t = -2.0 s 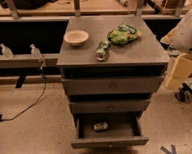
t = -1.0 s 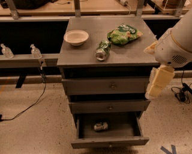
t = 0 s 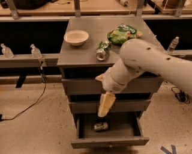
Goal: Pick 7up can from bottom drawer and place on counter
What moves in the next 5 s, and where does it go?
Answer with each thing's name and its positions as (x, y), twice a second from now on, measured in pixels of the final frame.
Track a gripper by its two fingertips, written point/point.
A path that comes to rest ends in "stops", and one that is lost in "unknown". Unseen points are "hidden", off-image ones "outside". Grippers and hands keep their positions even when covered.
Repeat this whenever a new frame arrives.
robot gripper: (96, 79)/(101, 115) (91, 80)/(97, 116) (88, 85)/(94, 119) (85, 92)/(90, 123) (82, 95)/(86, 125) (86, 100)/(89, 128) (91, 108)/(93, 136) (91, 109)/(93, 136) (93, 109)/(93, 136) (95, 110)/(95, 135) (95, 112)/(95, 137)

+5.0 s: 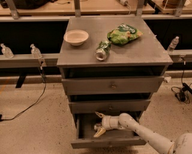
silver 7up can: (101, 127) (101, 127) (101, 127) (101, 127) (101, 127) (101, 127) (101, 127) (101, 127) (100, 127) (98, 125) (97, 124)
robot gripper: (95, 112)/(95, 137) (95, 119)/(95, 134) (94, 126)/(94, 131) (96, 122)/(96, 134) (98, 118)/(98, 137) (97, 121)/(98, 136) (97, 121)/(97, 133) (98, 120)/(97, 134) (97, 121)/(97, 133) (96, 120)/(95, 131) (95, 118)/(94, 129)

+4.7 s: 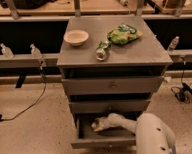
silver 7up can: (98, 125) (97, 123) (96, 121) (96, 120) (97, 118) (97, 114) (97, 108) (95, 105) (100, 97) (109, 85) (118, 72)
robot gripper: (95, 119)/(94, 130) (95, 117)/(93, 129) (94, 115)/(93, 127) (94, 113)/(93, 126) (95, 111)/(93, 124) (95, 107)/(94, 121) (95, 100)/(93, 115) (93, 98)/(91, 113) (97, 90)/(95, 105) (106, 77)/(104, 93) (116, 63)/(112, 82)

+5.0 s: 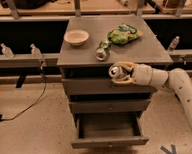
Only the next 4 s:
silver 7up can: (118, 72) (124, 65) (130, 56) (133, 48) (133, 48) (130, 47) (128, 46) (128, 48) (128, 49)
robot gripper: (116, 63)/(112, 82) (121, 55)/(119, 75) (127, 46)/(124, 65) (130, 38)/(127, 56) (131, 36)/(126, 51) (129, 36)/(124, 50) (131, 30)/(123, 55) (136, 26)/(124, 59) (136, 26)/(124, 59)

